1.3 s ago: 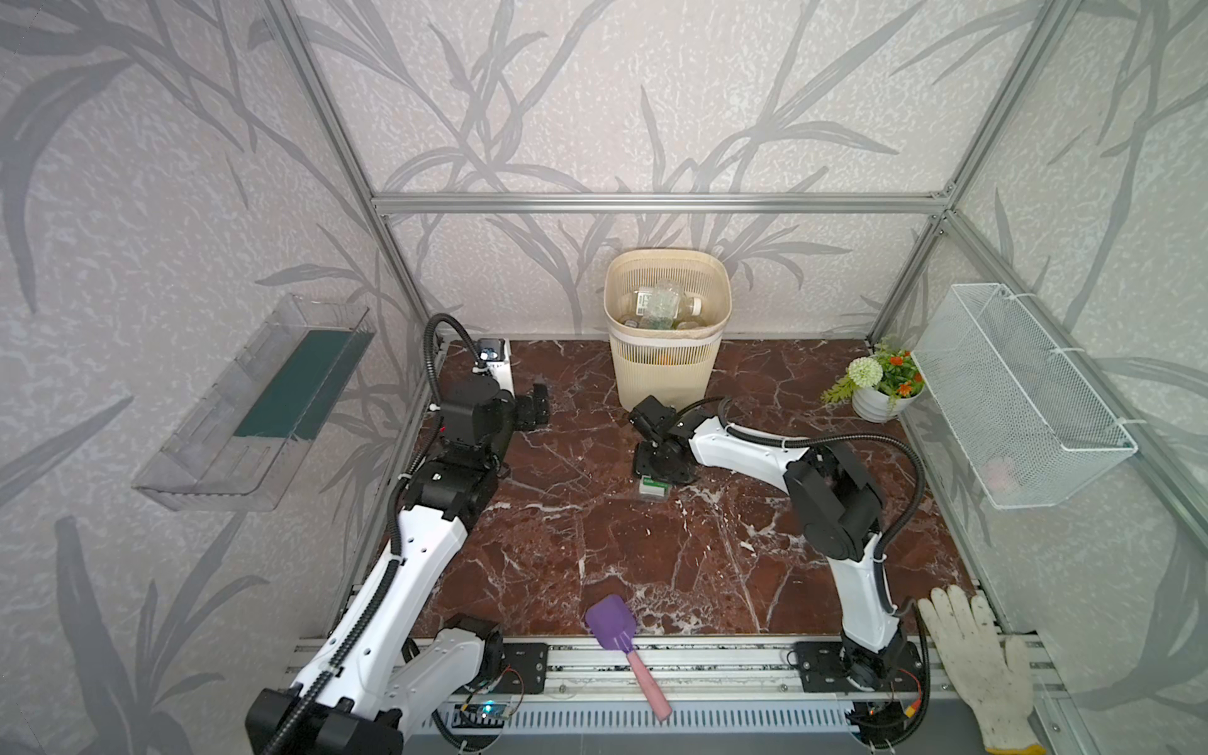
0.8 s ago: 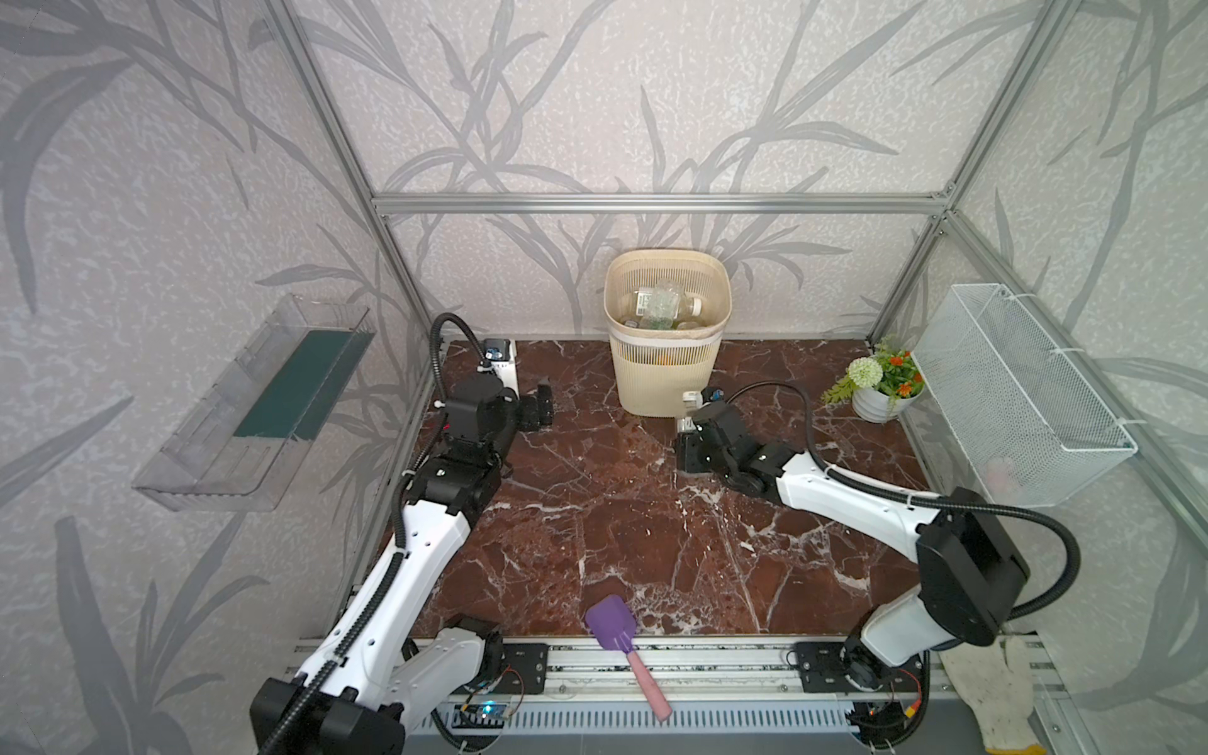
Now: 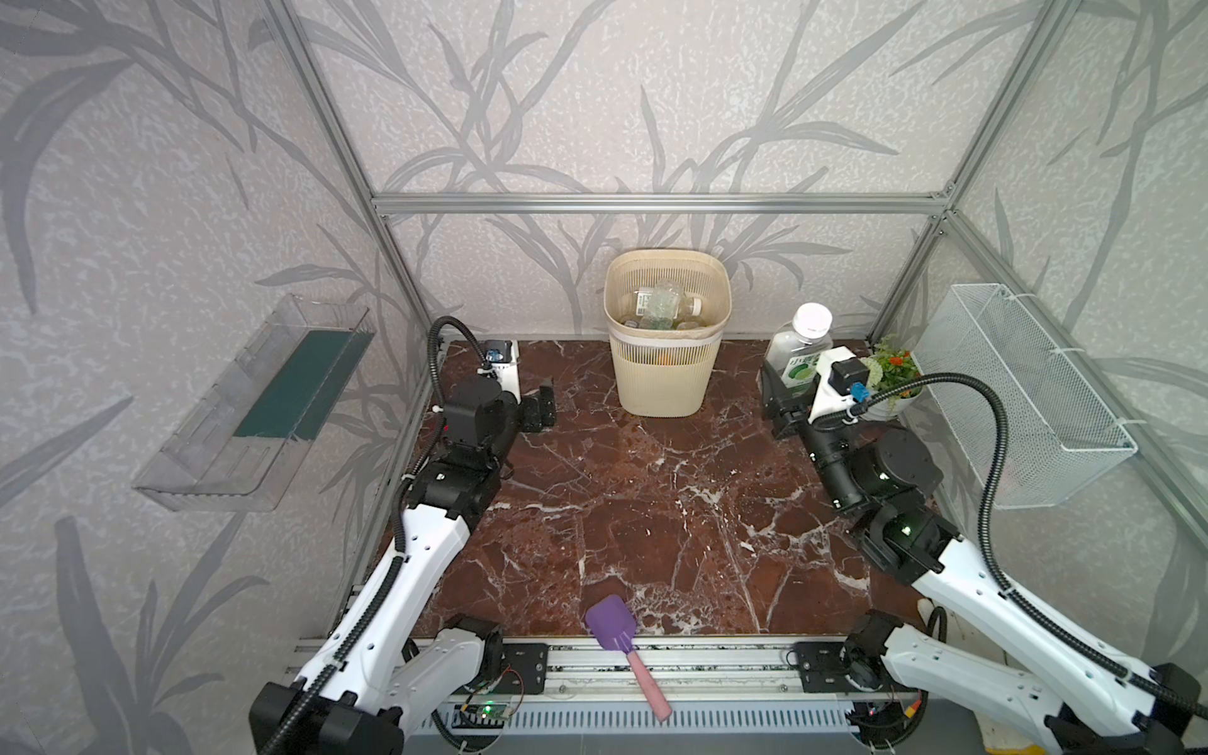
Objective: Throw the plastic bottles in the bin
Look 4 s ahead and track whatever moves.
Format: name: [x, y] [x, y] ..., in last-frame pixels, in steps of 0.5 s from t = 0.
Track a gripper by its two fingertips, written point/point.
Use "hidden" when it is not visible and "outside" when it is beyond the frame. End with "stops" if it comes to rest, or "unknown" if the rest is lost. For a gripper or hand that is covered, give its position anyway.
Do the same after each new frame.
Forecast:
clear plastic bottle with green label: [798, 351] [761, 329] [723, 307] [693, 289] stops
robot's left gripper: [500, 376]/[550, 379] [504, 373]/[554, 378] [500, 371]/[551, 376] [500, 371]/[550, 376] [490, 378]/[544, 378] [467, 446]/[517, 431] [458, 449]/[507, 436] [466, 447]/[513, 437] [470, 445]/[516, 437]
robot's right gripper: [761, 360]/[803, 349] [709, 224]/[765, 210] [695, 302]/[750, 289] [741, 309]/[799, 302] [810, 410]/[863, 419] [808, 431]/[859, 440] [798, 441]/[848, 446] [782, 440]/[828, 440] [780, 439]/[827, 438]

